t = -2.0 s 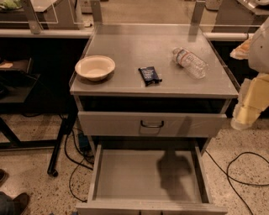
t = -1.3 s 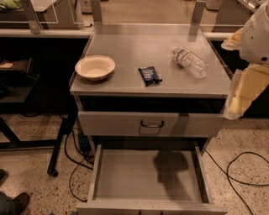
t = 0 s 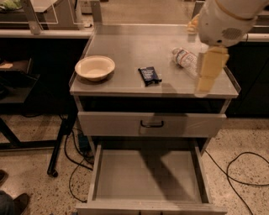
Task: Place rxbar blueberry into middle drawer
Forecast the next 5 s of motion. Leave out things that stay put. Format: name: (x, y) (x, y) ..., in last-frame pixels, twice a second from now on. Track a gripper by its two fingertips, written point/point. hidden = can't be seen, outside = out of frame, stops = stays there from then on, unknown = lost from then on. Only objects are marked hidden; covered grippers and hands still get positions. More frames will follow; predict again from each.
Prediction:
robot gripper with yellow fingers: (200, 95)/(187, 32) (181, 88)/(164, 32) (168, 84)/(148, 33) (167, 82)/(148, 34) (169, 79)/(150, 36) (168, 78)/(151, 38) (166, 77)/(149, 39) (163, 81)/(146, 46) (161, 84)/(145, 49) (160, 85)/(145, 51) (160, 86)/(144, 52)

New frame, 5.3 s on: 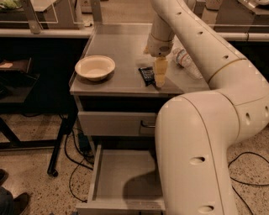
dark blue snack bar: (150, 76) (150, 76) (149, 76) (150, 74) (151, 73) (152, 69) (157, 67) (161, 67) (174, 67) (188, 76) (197, 85)
robot gripper with yellow fingers: (159, 86)/(144, 53) (157, 85)/(146, 60) (155, 82)/(149, 68) (156, 80)/(150, 67) (157, 78)/(152, 66) (159, 76)/(154, 64) (163, 76)/(158, 62) (168, 77)/(162, 62) (180, 78)/(175, 61) (194, 88)/(188, 69) (204, 98)/(198, 77)

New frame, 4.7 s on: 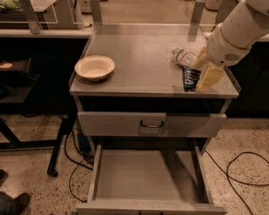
dark blue snack bar: (192, 79) (199, 88) (197, 105) (194, 112) (185, 129) (178, 139) (169, 149) (159, 155) (157, 157) (156, 163) (155, 169)
robot gripper with yellow fingers: (199, 92)/(193, 72) (206, 102)/(200, 80) (204, 121)/(198, 98) (201, 128)/(195, 105) (190, 144)/(185, 123) (183, 153)/(178, 132) (173, 164)/(169, 143) (162, 169)/(161, 149) (159, 172)/(158, 152) (157, 177)/(157, 159) (155, 182)/(156, 165)

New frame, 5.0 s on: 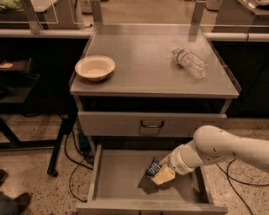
dark blue snack bar: (155, 169) (155, 171) (154, 173) (152, 174) (148, 175) (144, 176) (143, 178) (142, 178) (142, 180) (141, 184) (141, 185)
robot gripper with yellow fingers: (155, 182)/(156, 165) (154, 184)/(156, 168) (153, 185)/(155, 170) (152, 186)/(154, 172) (148, 187)/(150, 173) (143, 187)/(146, 174) (142, 189)/(145, 176) (141, 189)/(144, 177) (141, 191)/(143, 178) (141, 194)/(143, 182) (141, 195)/(143, 183)

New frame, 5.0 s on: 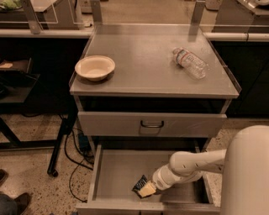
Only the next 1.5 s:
robot gripper with yellow fingers: (141, 195)/(143, 183) (140, 197)/(146, 180) (139, 198)/(148, 177) (138, 199)/(150, 175)

